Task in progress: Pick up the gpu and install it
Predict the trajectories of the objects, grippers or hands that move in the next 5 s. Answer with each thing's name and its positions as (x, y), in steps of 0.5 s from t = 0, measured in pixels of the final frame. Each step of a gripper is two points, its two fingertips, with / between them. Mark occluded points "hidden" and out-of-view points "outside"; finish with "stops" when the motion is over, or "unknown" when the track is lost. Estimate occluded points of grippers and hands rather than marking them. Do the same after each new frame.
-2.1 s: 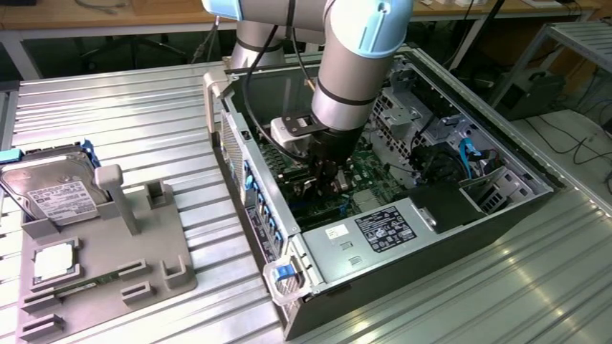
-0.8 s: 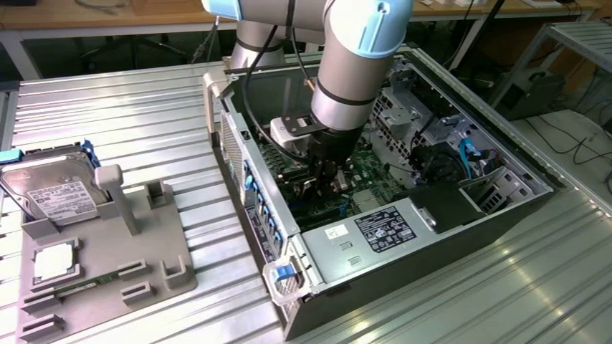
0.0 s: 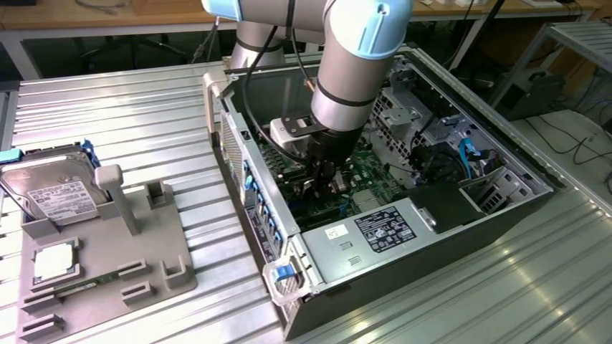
gripper: (310, 189)/(315, 197) (310, 187)/(316, 198) (311, 183)/(317, 195) (314, 175)/(320, 187) (316, 167)/(323, 179) (317, 168)/(322, 177) (319, 172)/(319, 173) (319, 172)/(319, 173) (314, 174)/(314, 174) (303, 177)/(303, 177) (295, 179)/(295, 179)

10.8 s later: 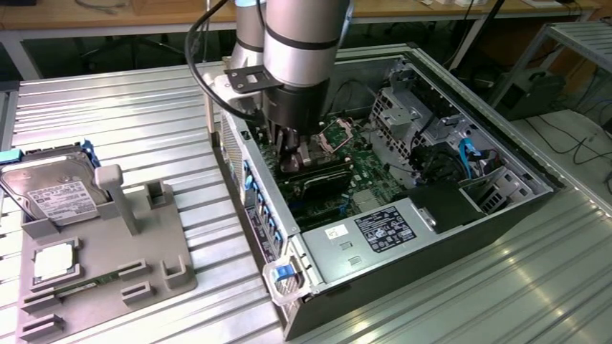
gripper: (282, 174)/(282, 175) (278, 175)/(278, 175) (276, 176)/(276, 176) (274, 177)/(274, 178) (270, 175)/(270, 175) (268, 172)/(269, 173) (269, 171)/(269, 171) stops

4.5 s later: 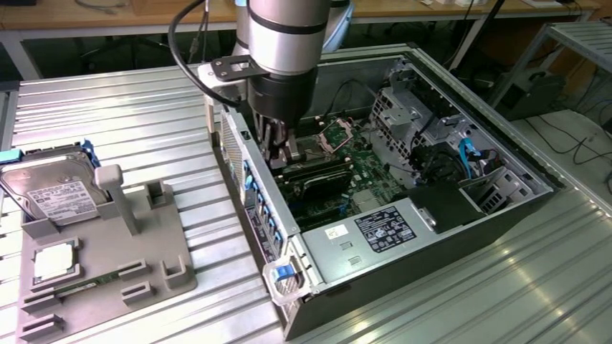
gripper: (272, 173)/(272, 173) (272, 169)/(272, 169) (272, 171)/(272, 171) (271, 173)/(271, 173) (271, 176)/(271, 177) (271, 178)/(271, 178) (281, 175)/(281, 175) (292, 174)/(292, 174) (302, 173)/(302, 173) (310, 171)/(310, 172) (310, 171)/(310, 172)

